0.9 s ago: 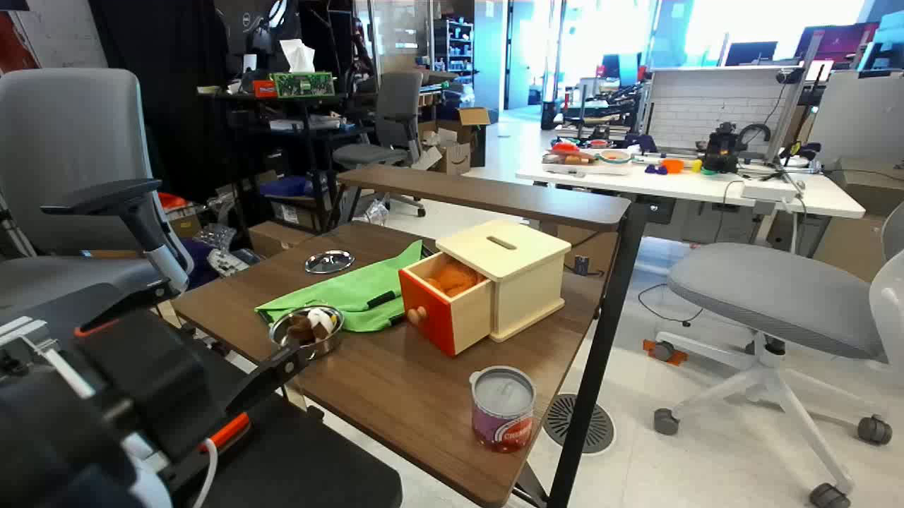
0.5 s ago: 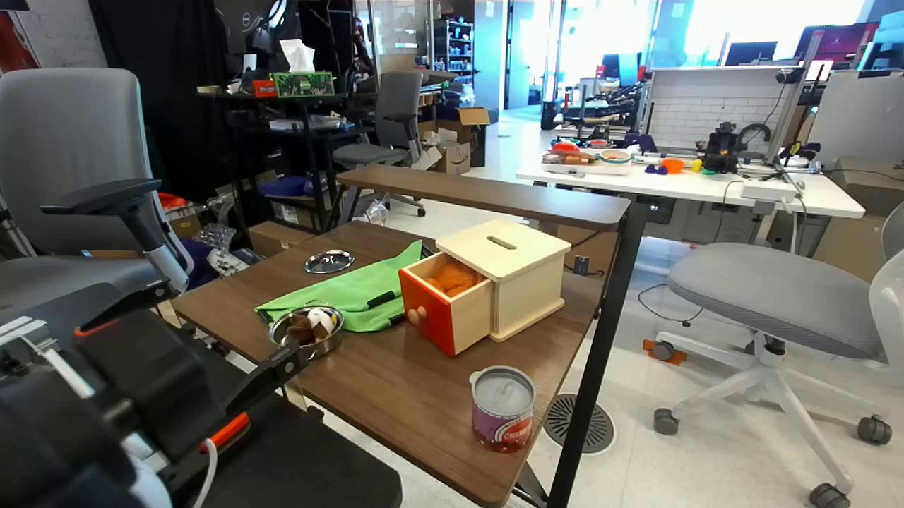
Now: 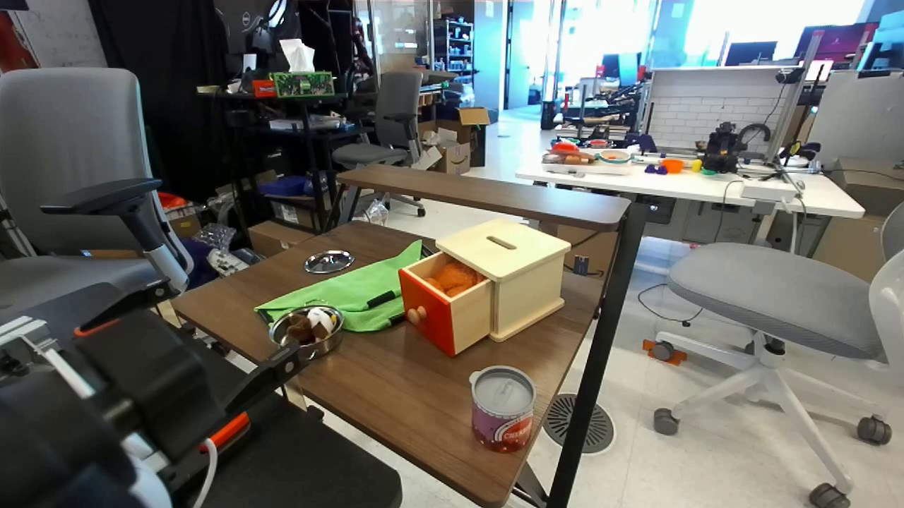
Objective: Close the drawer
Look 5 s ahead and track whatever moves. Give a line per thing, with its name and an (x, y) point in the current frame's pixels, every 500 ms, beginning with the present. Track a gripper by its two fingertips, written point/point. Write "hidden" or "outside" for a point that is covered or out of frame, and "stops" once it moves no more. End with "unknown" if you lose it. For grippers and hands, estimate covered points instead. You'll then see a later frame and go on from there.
gripper: outside (313, 90)/(265, 96) (349, 215)/(328, 199) (356, 278)/(339, 254) (399, 288)/(371, 264) (418, 293)/(390, 268) (415, 297)/(387, 272) (418, 298)/(389, 273) (413, 298)/(385, 273) (413, 300)/(385, 275) (421, 325)/(391, 299)

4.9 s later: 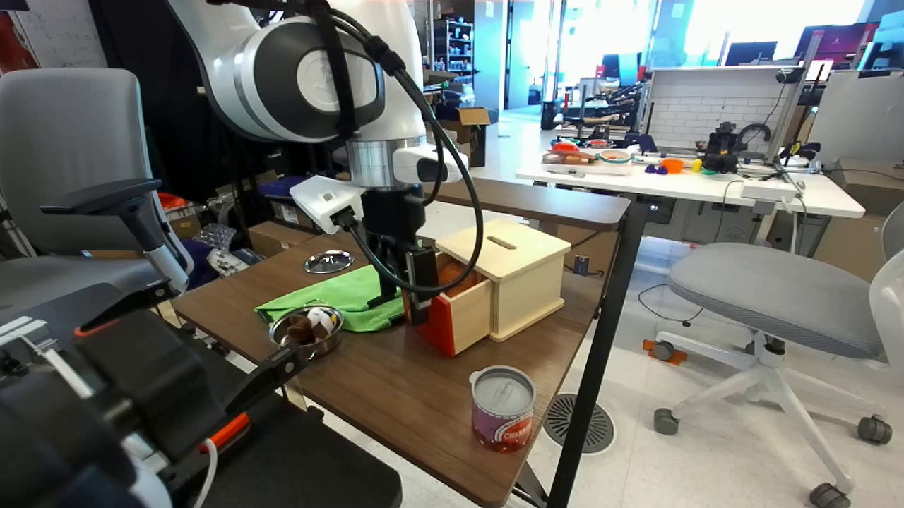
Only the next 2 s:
wooden drawer with red front: (445, 302) (449, 299) (469, 291) (477, 287) (482, 285)
gripper: (419, 322)/(390, 296) (440, 322)/(408, 298) (462, 311)/(431, 288) (479, 313)/(448, 289) (470, 330)/(438, 307)

